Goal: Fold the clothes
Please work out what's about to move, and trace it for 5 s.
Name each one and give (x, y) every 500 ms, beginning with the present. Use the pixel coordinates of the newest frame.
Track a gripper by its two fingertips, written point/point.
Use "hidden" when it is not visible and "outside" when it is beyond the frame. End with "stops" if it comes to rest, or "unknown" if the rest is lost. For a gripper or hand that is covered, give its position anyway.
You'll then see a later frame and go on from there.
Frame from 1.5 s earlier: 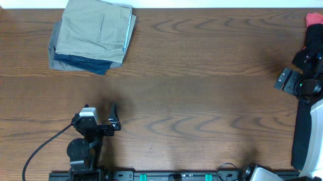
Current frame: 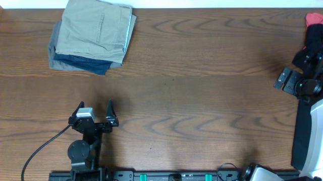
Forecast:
robot's right gripper: (279, 78)/(306, 90) (279, 78)/(306, 90) (286, 75)/(316, 88) (299, 83)/outside (274, 100)/(314, 104) (241, 102)/(272, 97) (234, 99)/(262, 94) (229, 101)/(255, 98) stops

